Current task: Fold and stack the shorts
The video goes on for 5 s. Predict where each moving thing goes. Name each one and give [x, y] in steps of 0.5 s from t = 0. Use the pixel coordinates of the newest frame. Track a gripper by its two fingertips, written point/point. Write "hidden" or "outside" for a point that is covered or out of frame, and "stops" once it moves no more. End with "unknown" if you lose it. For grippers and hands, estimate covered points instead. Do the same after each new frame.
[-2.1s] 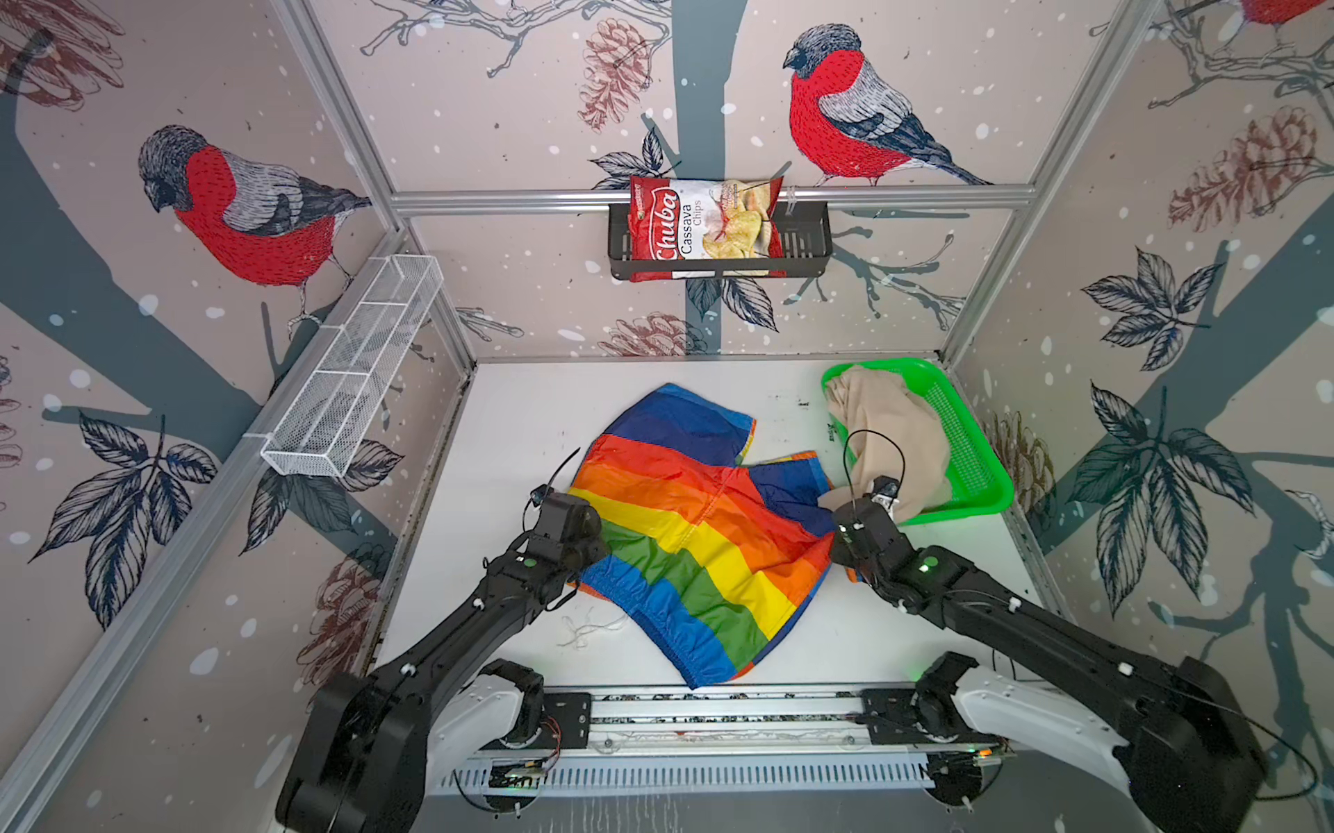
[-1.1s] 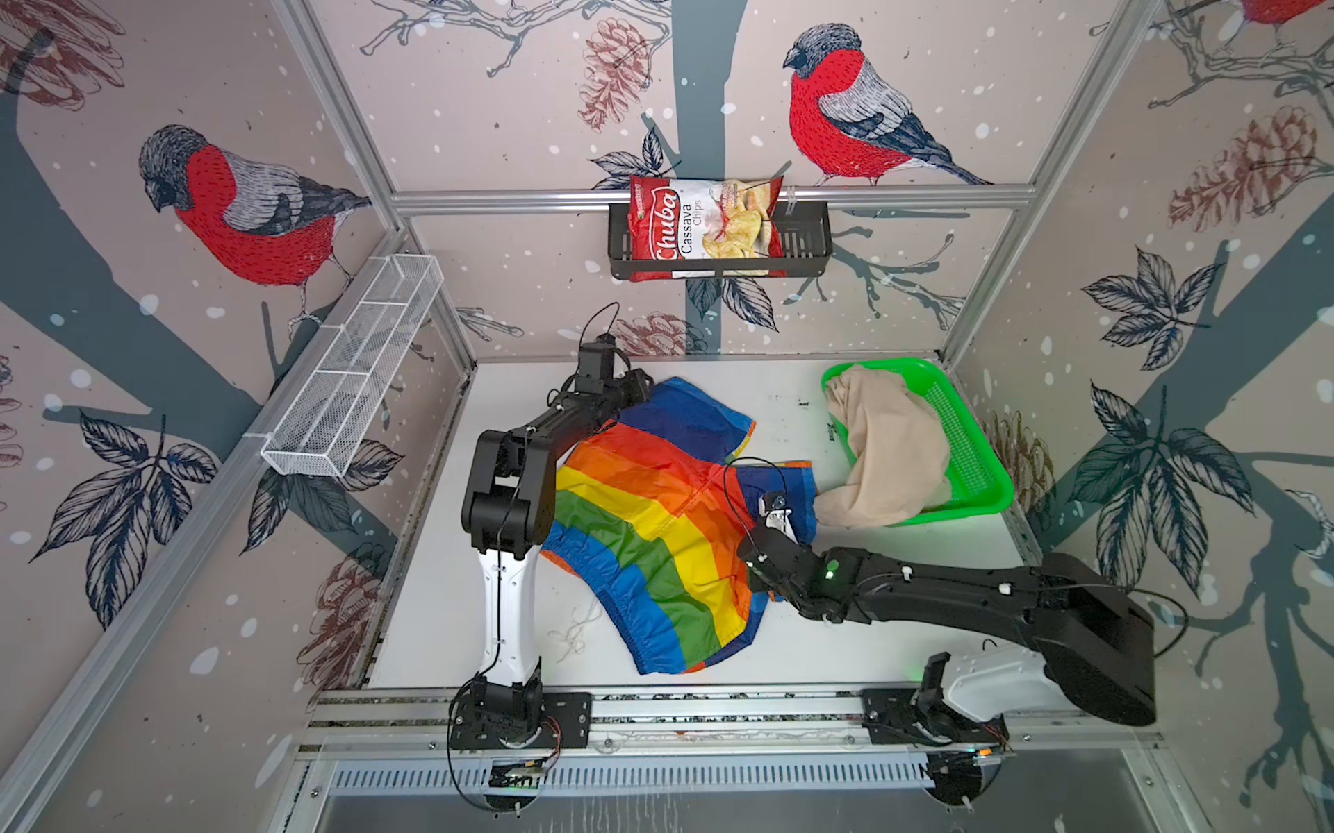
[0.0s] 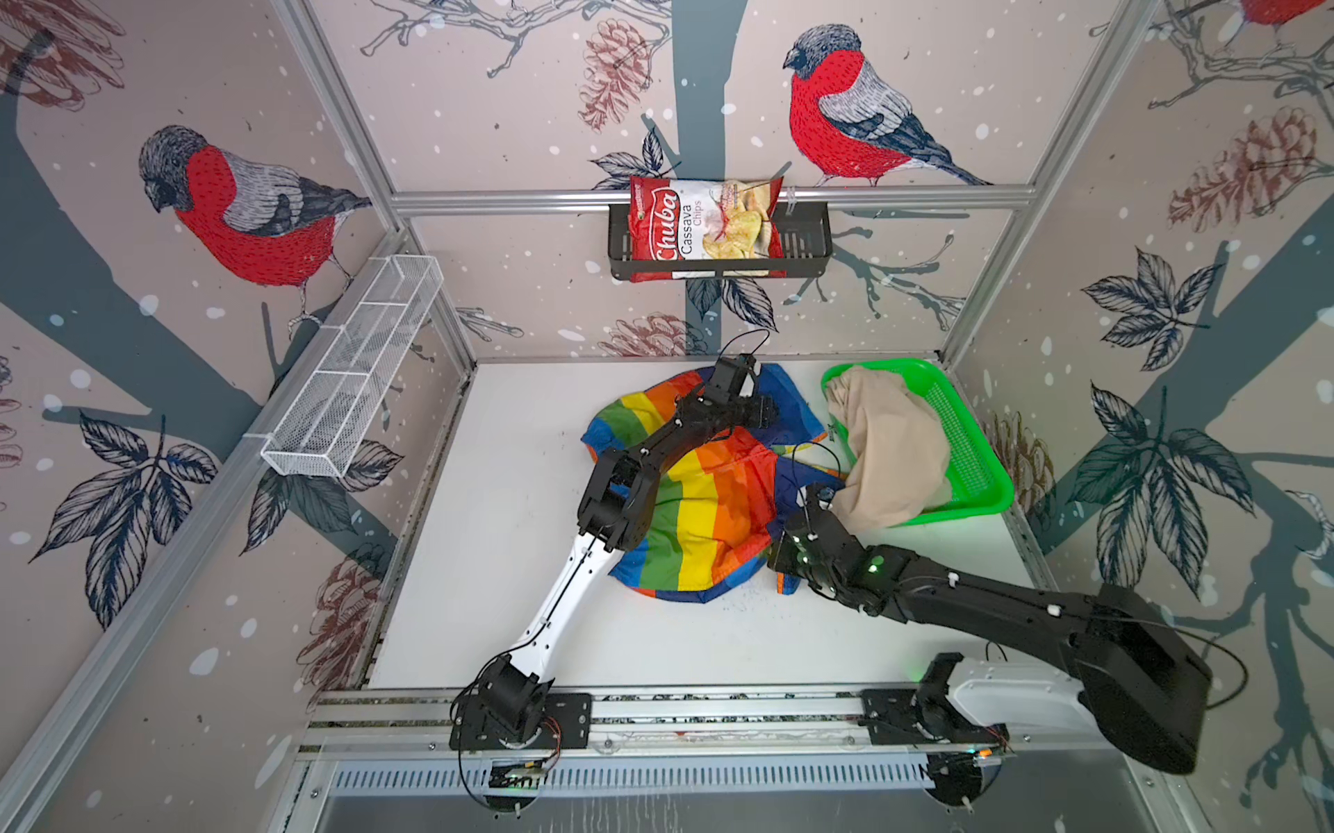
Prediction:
rainbow striped shorts: [707, 477] [711, 475] [707, 477] [707, 477] [706, 475] [698, 469] [673, 464] [679, 445] [668, 441] [658, 442] [664, 451]
robot's left gripper: [751, 406]/[777, 409] [676, 391]/[716, 393] [615, 504]/[659, 499] [612, 550]/[654, 540] [615, 574]/[655, 560] [597, 534]/[598, 534] [552, 503]/[553, 502] [558, 433]/[559, 432] [536, 429]/[537, 428] [543, 445]/[545, 444] [579, 490]/[580, 489]
robot's right gripper: [774, 542]/[775, 542] [758, 541]/[768, 542] [771, 583]/[800, 584] [791, 586]/[794, 586] [792, 588]/[794, 589] [793, 572]/[794, 572] [754, 538]/[755, 538] [787, 411]/[789, 411] [742, 369]/[743, 368] [711, 375]/[712, 375] [748, 450]/[749, 450]

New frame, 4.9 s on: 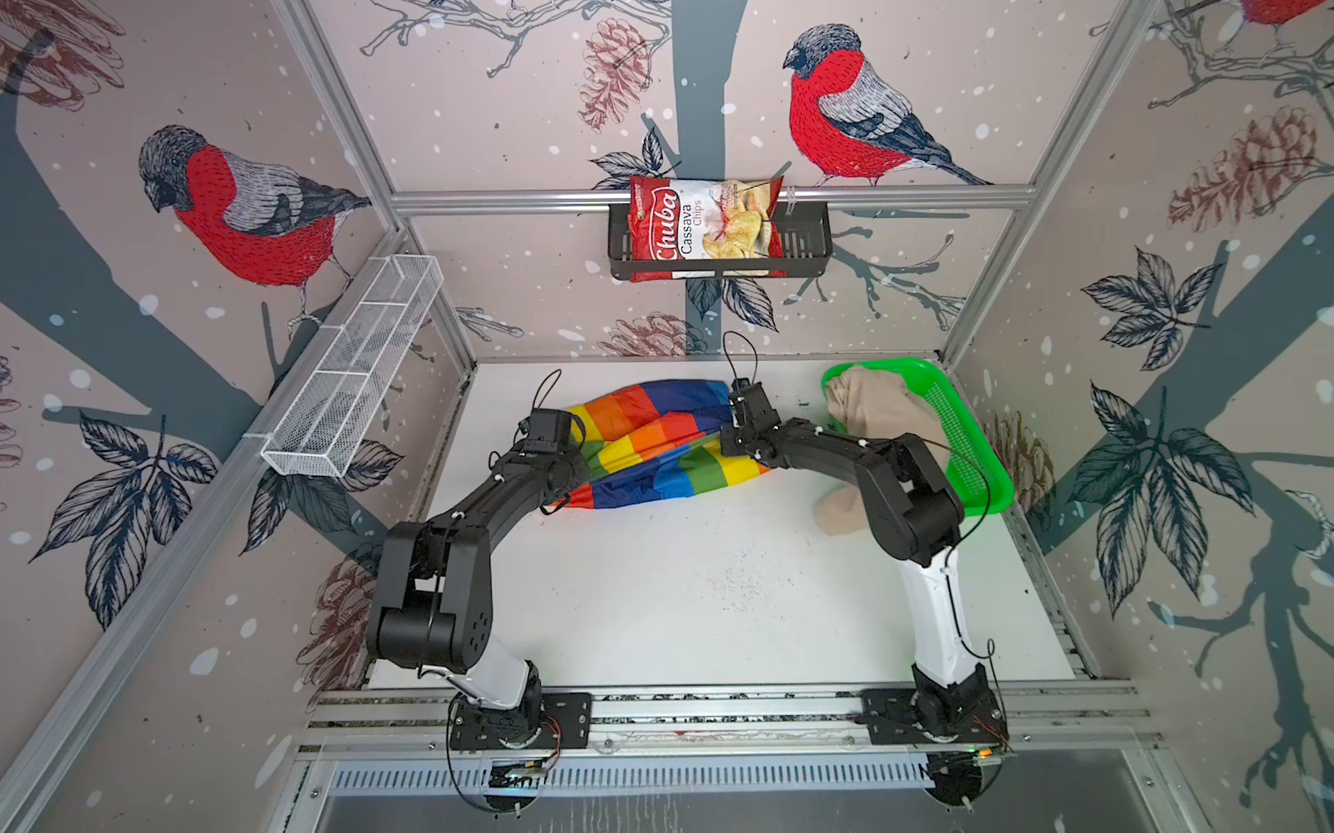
rainbow striped shorts: [654, 444] [704, 481] [711, 464] [708, 460] [696, 453] stops
robot's left gripper: [567, 478]/[568, 477] [606, 490]/[608, 489] [593, 439]/[594, 438] [590, 419]/[591, 418] [598, 409]/[599, 409] [565, 414]/[602, 394] [582, 415]/[593, 409] [592, 473]/[602, 468] [591, 510]/[598, 506] [617, 438]/[624, 435] [623, 429]/[629, 425]
robot's right gripper: [735, 434]/[736, 434] [794, 462]/[795, 462] [806, 416]/[807, 416] [800, 400]/[801, 400] [776, 387]/[777, 387] [774, 376]/[806, 385] [775, 381]/[788, 382] [766, 510]/[770, 511] [778, 499]/[783, 500] [746, 417]/[754, 419] [739, 397]/[745, 398]

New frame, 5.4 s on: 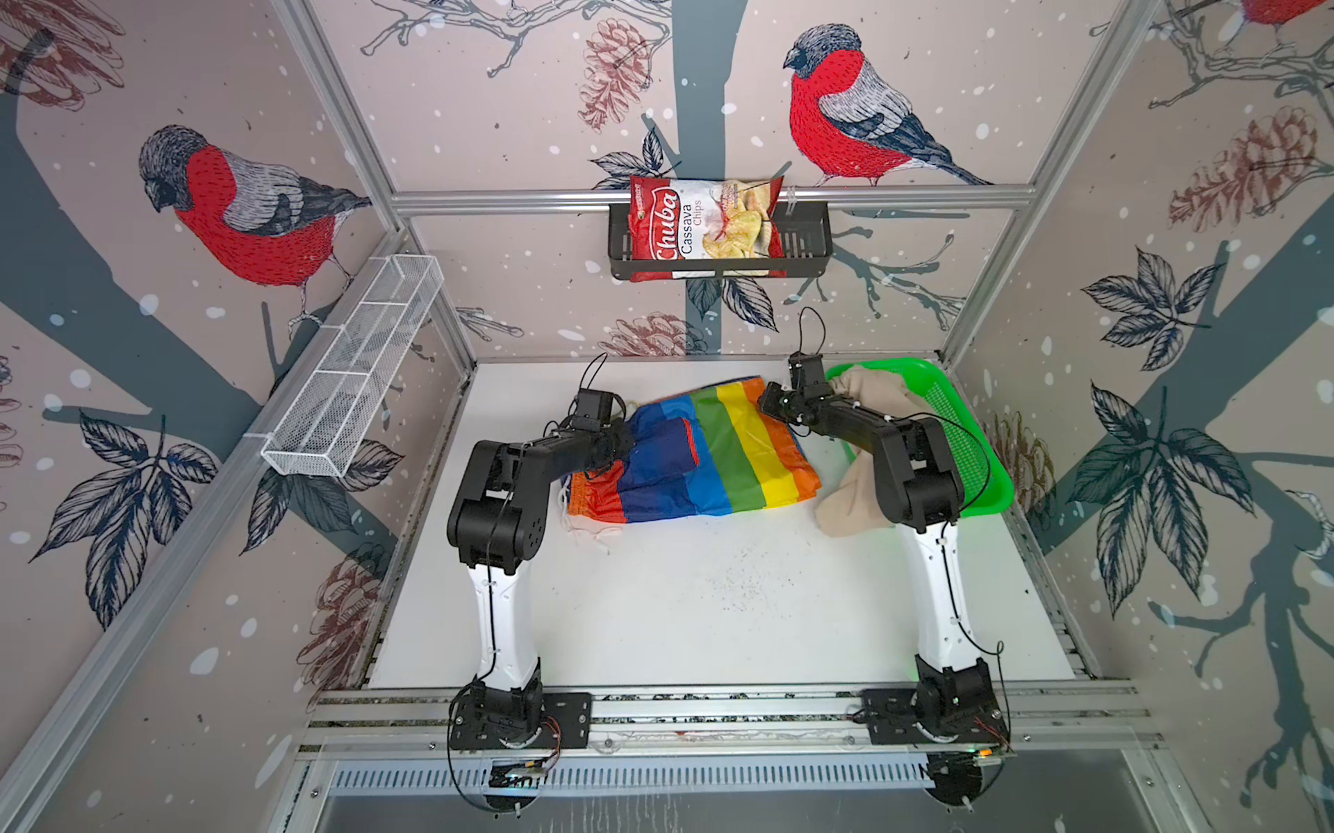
rainbow striped shorts: [694, 456] [694, 456] [692, 454] [692, 452] [689, 453] [686, 454] [686, 461] [666, 472] [652, 479] stops
robot's left gripper: [622, 444]/[625, 441] [600, 402]/[626, 387] [517, 507]/[555, 472] [535, 539]/[563, 500] [560, 526]/[580, 489] [571, 514]/[587, 481] [586, 487]/[587, 486] [571, 468]/[574, 466] [560, 443]/[563, 441] [557, 443]/[560, 441] [563, 432]/[566, 431]
robot's right gripper: [757, 399]/[763, 402] [705, 377]/[721, 374] [586, 503]/[624, 465] [572, 528]/[604, 492] [597, 513]/[600, 511] [601, 521]/[602, 520] [595, 531]/[604, 525] [671, 476]/[676, 475] [623, 518]/[628, 517] [638, 453]/[643, 453] [608, 453]/[616, 454]

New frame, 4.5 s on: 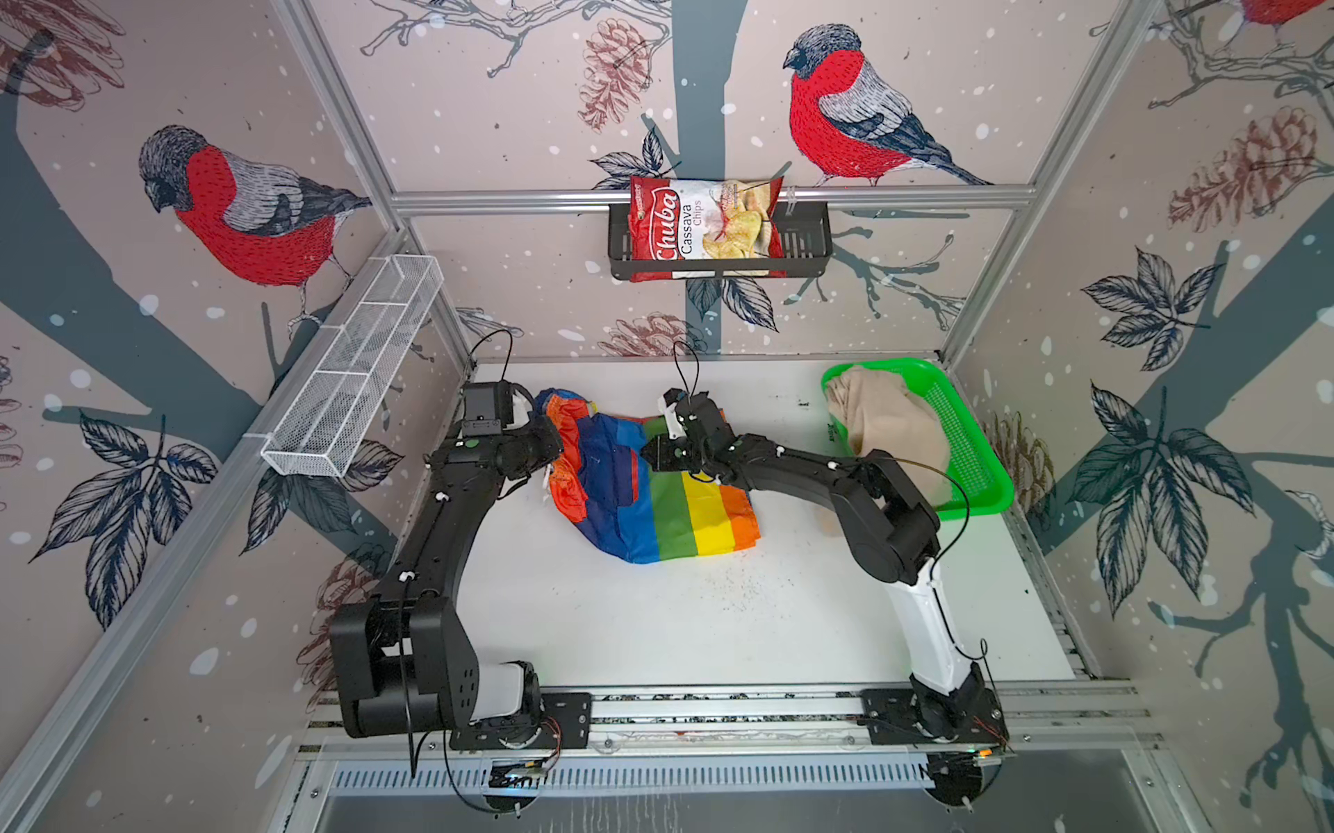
rainbow striped shorts: [648, 483] [644, 479] [639, 470] [633, 463] [652, 464] [668, 464] stops
robot's left gripper: [557, 443]/[560, 441] [563, 432]/[566, 431] [562, 420]/[565, 418] [560, 404]/[564, 402] [602, 395]/[606, 394] [625, 391]/[629, 390] [676, 413]/[680, 413] [686, 444]/[715, 442] [695, 439]/[730, 431] [649, 494]/[666, 488] [638, 511]/[649, 505]
robot's right gripper: [639, 453]/[644, 453] [608, 453]/[616, 454] [639, 464]/[646, 464] [694, 535]/[696, 535] [694, 512]/[695, 512] [741, 526]/[742, 526] [725, 532]/[726, 532] [723, 533]/[723, 533] [740, 524]/[744, 524] [714, 451]/[716, 451] [708, 478]/[708, 479]

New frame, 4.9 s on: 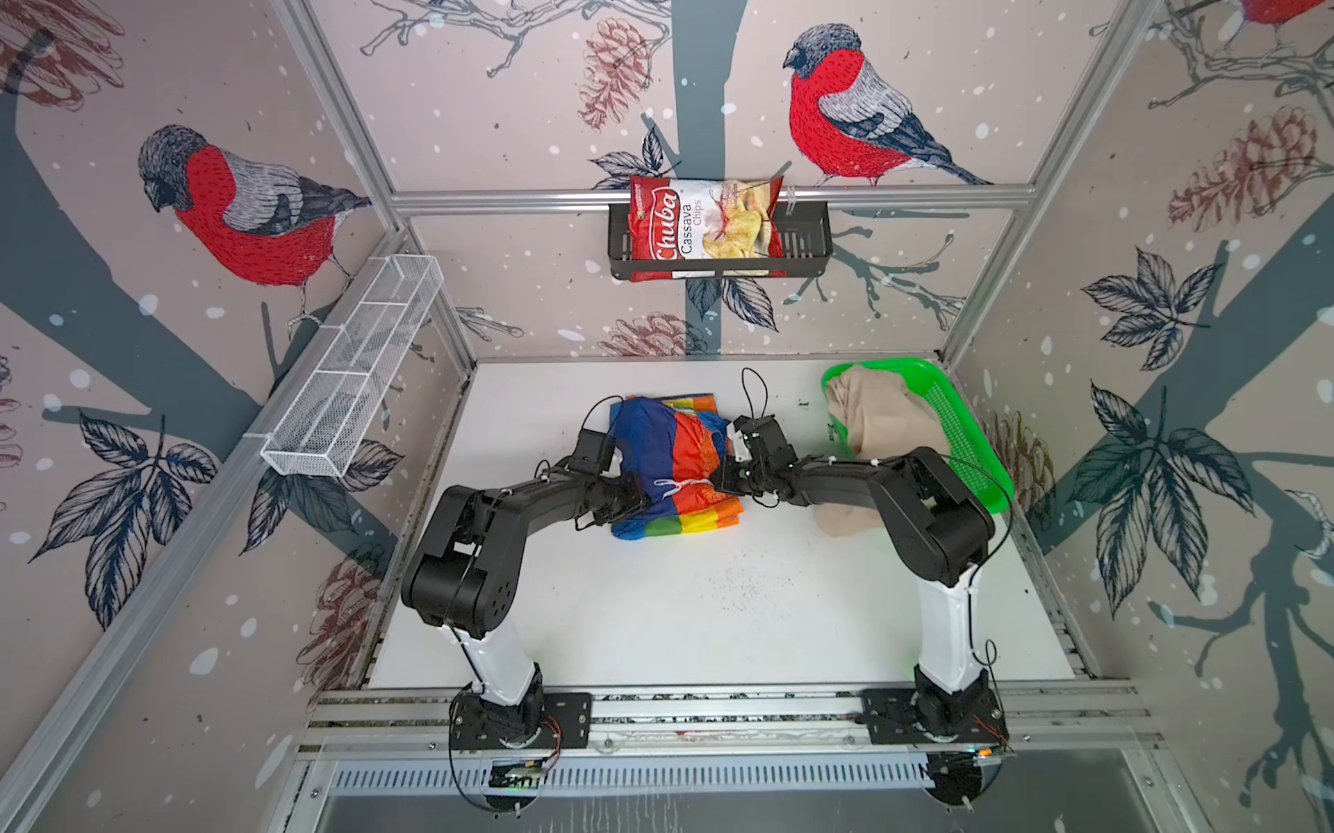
rainbow striped shorts: [673, 466] [673, 466] [673, 466] [668, 470] [667, 471] [667, 471] [627, 459] [577, 445] [527, 431] stops
robot's left gripper: [638, 510]/[649, 504] [639, 509]/[649, 503] [638, 514]/[648, 509] [630, 506]/[647, 497] [589, 476]/[622, 459] [604, 497]/[618, 490] [551, 440]/[551, 439] [476, 442]/[476, 442] [458, 452]/[470, 439] [466, 442]/[491, 414] [540, 453]/[570, 434]
robot's right gripper: [709, 480]/[710, 480] [701, 427]/[703, 428] [695, 422]/[699, 422] [708, 403]/[714, 405] [772, 405]/[788, 407] [827, 422]/[850, 429] [827, 434]/[849, 441] [826, 442]/[846, 450] [820, 441]/[842, 449] [874, 431]/[923, 457] [866, 443]/[908, 465]

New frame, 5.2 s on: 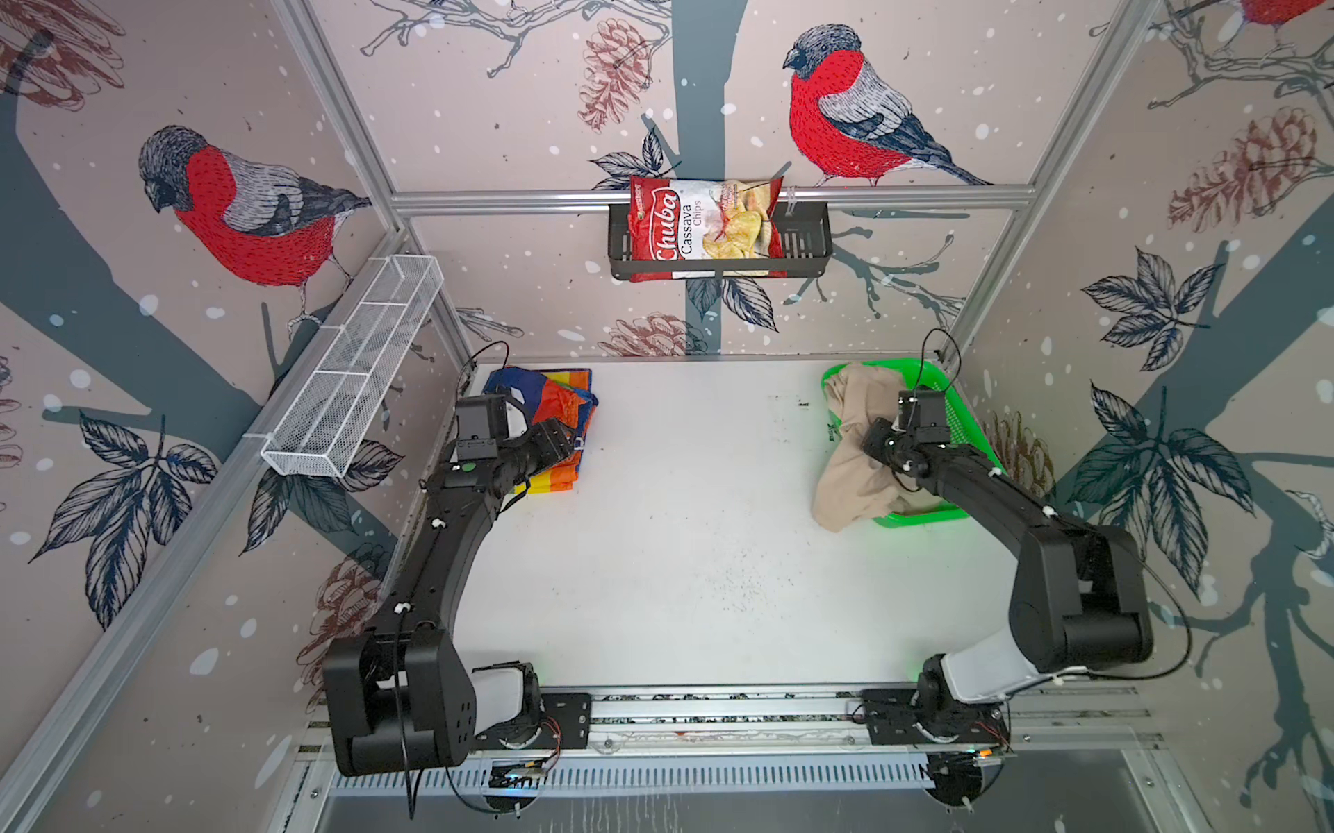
beige shorts: [878, 448] [861, 379] [727, 441] [709, 481] [709, 481] [707, 479] [720, 467] [777, 433] [688, 479] stops
robot's left gripper: [546, 449]/[575, 432] [553, 451]/[580, 435] [563, 452]/[592, 437] [631, 457]/[666, 454] [751, 481]/[788, 499] [740, 481]/[772, 500] [780, 433]/[783, 434] [719, 353]/[722, 352] [608, 472]/[633, 452] [668, 453]/[698, 447] [669, 479]/[698, 474]
robot's right gripper: [868, 435]/[879, 442] [867, 299]/[869, 299] [745, 354]/[771, 355] [813, 384]/[859, 397] [884, 422]/[931, 446] [884, 442]/[929, 467] [883, 445]/[927, 470] [891, 438]/[935, 466] [891, 435]/[935, 466] [870, 439]/[911, 469] [864, 452]/[898, 474]

